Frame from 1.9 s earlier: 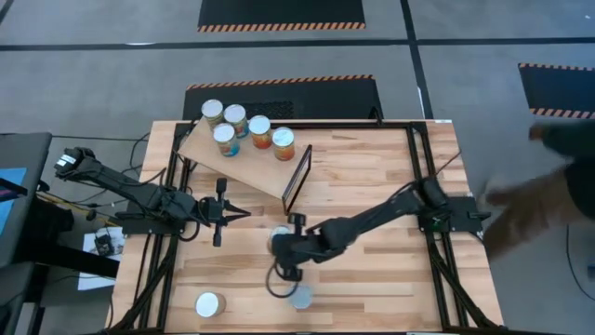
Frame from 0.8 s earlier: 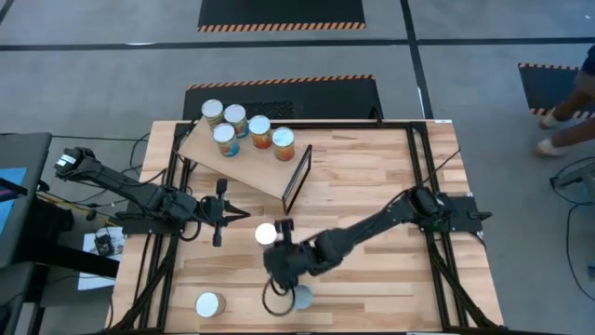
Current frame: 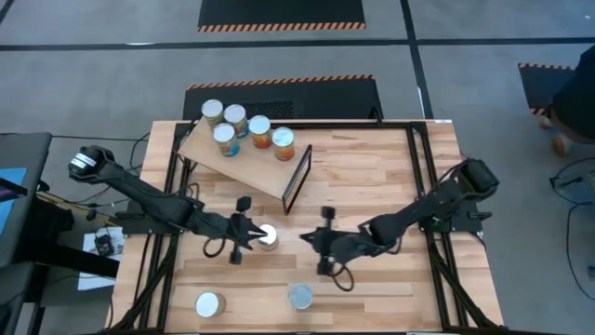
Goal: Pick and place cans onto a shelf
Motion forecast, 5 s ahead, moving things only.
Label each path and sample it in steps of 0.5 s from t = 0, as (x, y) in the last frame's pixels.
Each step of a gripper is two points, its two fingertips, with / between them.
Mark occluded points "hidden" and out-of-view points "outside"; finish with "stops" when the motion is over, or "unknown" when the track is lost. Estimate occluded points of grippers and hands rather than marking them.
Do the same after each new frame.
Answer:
orange-labelled can: (267, 236) (268, 237) (269, 238) (270, 237) (267, 235) (255, 217) (250, 186) (246, 158) (246, 152) stops
robot's left gripper: (268, 234)/(268, 235) (272, 236)/(272, 241) (272, 237)/(272, 243) (268, 244)/(268, 250) (268, 243)/(268, 243) (250, 225)/(250, 225) (241, 185)/(241, 185) (243, 165)/(243, 165) (246, 155)/(246, 156) stops
robot's right gripper: (299, 238)/(299, 238) (318, 237)/(318, 237) stops

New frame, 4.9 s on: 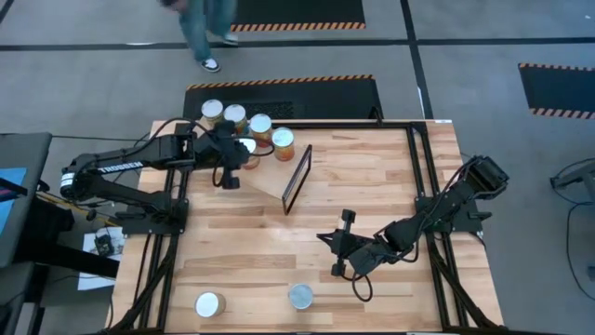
blue-labelled can: (300, 296) (300, 296) (300, 296) (300, 296) (300, 296) (300, 296) (300, 296) (300, 296) (300, 296) (299, 293) (296, 285)
robot's left gripper: (248, 152)/(248, 155) (250, 155)/(250, 158) (250, 155)/(250, 157) (250, 153)/(250, 153) (250, 151)/(250, 153) (250, 158)/(250, 161) (264, 222)/(264, 222) (276, 273)/(276, 273) (293, 302)/(292, 304) (295, 301)/(291, 307) (292, 295)/(292, 295)
robot's right gripper: (317, 237)/(318, 236) (317, 237)/(318, 237) (317, 238)/(317, 238) (317, 238)/(317, 238) (317, 238)/(317, 238) (318, 238)/(318, 237) (318, 258)/(318, 257) stops

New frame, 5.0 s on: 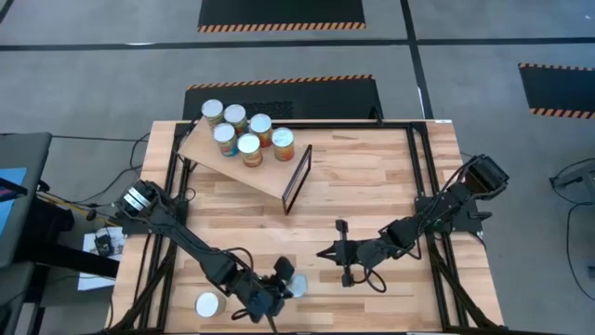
blue-labelled can: (296, 285) (258, 243) (212, 186) (192, 158) (189, 142) hidden hidden hidden hidden hidden hidden
robot's left gripper: (292, 295)/(292, 295) (257, 252)/(257, 252) (208, 184)/(208, 184) (196, 154)/(196, 154) (197, 143)/(197, 143) (200, 134)/(200, 134) (204, 129)/(205, 129) (209, 128)/(209, 128) (207, 127)/(211, 129) (204, 130)/(208, 134) (224, 167)/(225, 167)

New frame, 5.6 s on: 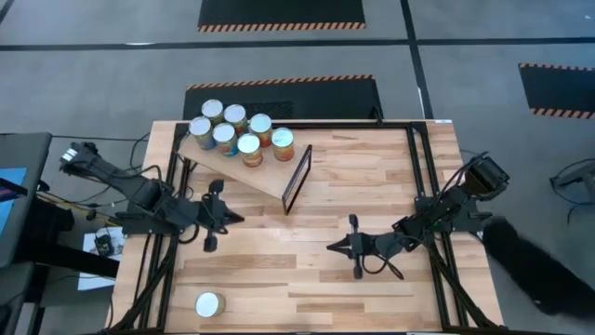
orange-labelled can: (210, 304) (210, 304) (210, 304) (210, 304) (210, 304) (212, 303) (222, 297) (233, 276) (246, 235) (259, 193) (267, 167)
robot's left gripper: (244, 219)/(244, 219) (241, 259)/(241, 260) (227, 281)/(225, 288) (218, 287)/(216, 293) (214, 293)/(212, 299) (215, 293)/(212, 299) (214, 297)/(214, 297) (235, 266)/(235, 266) (250, 200)/(250, 200) (257, 159)/(257, 159) (260, 159)/(260, 159)

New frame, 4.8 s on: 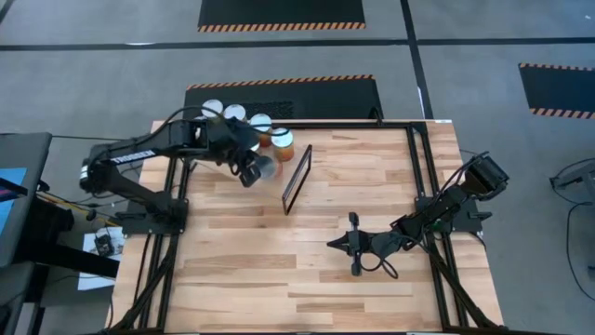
robot's left gripper: (258, 157)/(258, 157) (262, 155)/(262, 155) (263, 152)/(264, 153) (269, 154)/(269, 154) (272, 156)/(272, 156) (275, 156)/(275, 156) (277, 164)/(277, 164) (265, 185)/(265, 185) (254, 208)/(254, 208) (248, 212)/(248, 212) (240, 210)/(240, 210)
robot's right gripper: (327, 246)/(327, 245) (327, 246)/(327, 245) (328, 246)/(328, 245) (328, 246)/(328, 245) (328, 246)/(328, 245) (328, 246)/(328, 245) (328, 246)/(328, 245) (328, 246)/(328, 245) (323, 240)/(323, 239) (327, 203)/(327, 202) (352, 195)/(352, 195)

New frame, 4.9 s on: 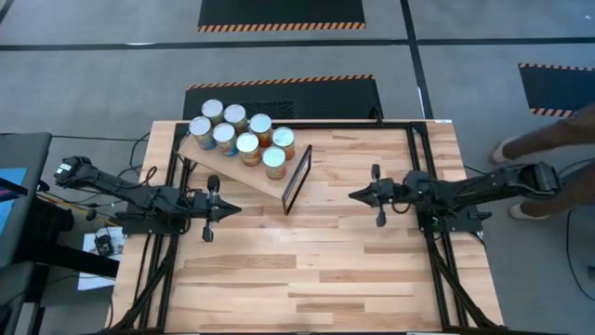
robot's left gripper: (242, 210)/(242, 210) (236, 209)/(236, 209) (236, 202)/(236, 202) (231, 196)/(231, 196) stops
robot's right gripper: (348, 196)/(348, 196) (360, 190)/(360, 189) (363, 181)/(363, 180) (371, 177)/(371, 177) (374, 176)/(374, 176) (371, 181)/(371, 179) stops

